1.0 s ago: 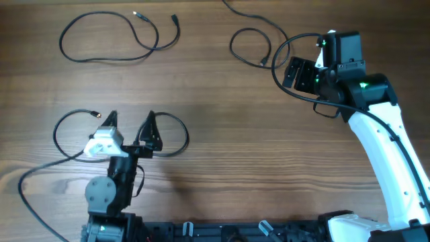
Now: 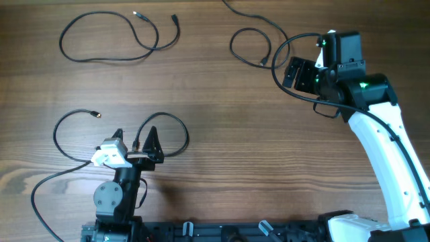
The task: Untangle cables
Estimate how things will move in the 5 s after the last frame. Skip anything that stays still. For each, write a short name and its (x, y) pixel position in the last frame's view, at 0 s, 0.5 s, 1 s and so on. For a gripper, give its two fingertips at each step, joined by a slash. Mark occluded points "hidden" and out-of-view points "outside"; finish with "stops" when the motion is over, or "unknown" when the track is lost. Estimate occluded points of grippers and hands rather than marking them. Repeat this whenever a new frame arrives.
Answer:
robot's right gripper: (287, 71)/(321, 79) (287, 70)/(321, 79) (287, 70)/(321, 79) (296, 63)/(331, 70) (300, 99)/(332, 99) (299, 122)/(330, 122) (310, 122)/(343, 123) stops

